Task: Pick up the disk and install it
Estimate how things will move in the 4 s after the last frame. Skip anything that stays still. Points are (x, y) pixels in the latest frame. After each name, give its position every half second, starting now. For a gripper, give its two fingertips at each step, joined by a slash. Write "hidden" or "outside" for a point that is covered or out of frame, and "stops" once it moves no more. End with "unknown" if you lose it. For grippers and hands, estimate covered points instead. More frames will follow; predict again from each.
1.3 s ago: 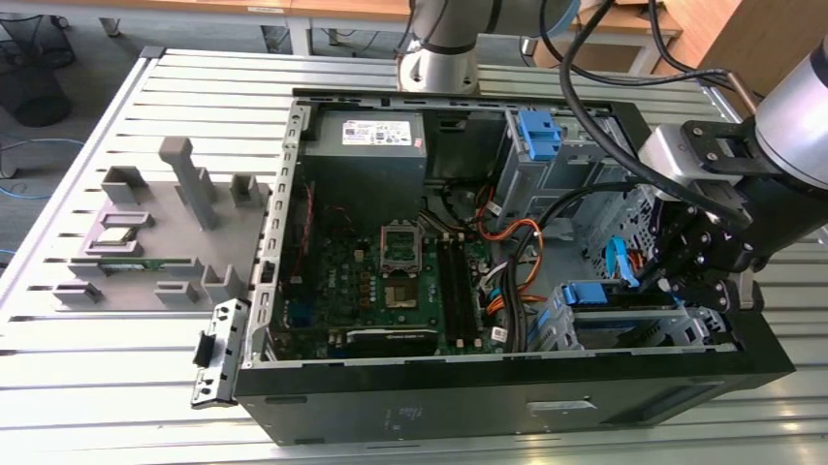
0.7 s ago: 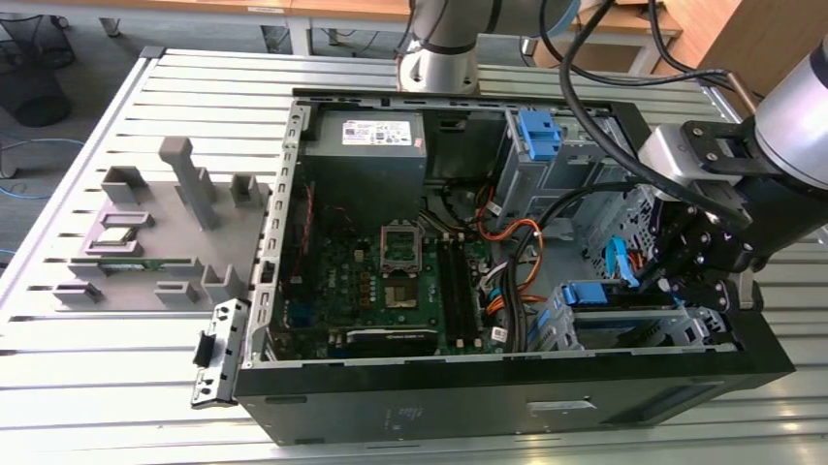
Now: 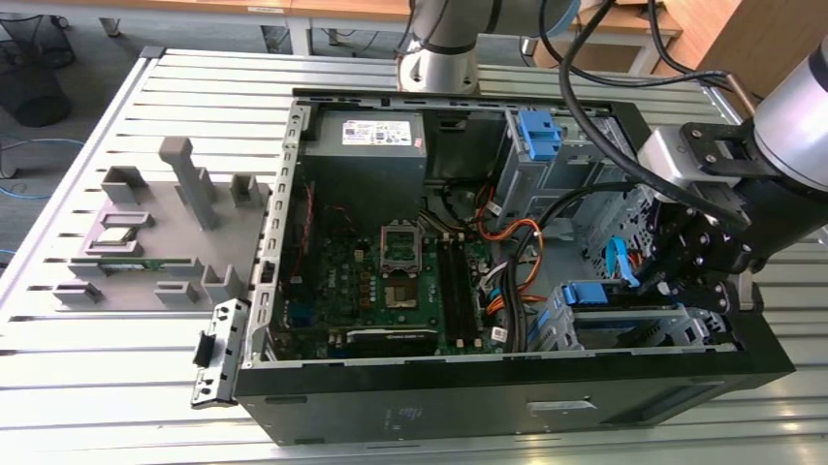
gripper: (643, 281)/(648, 296) (644, 280)/(649, 294) (648, 275)/(654, 290) (655, 268)/(661, 283) (657, 265)/(663, 281) (658, 265)/(664, 280) (660, 269)/(662, 275) stops

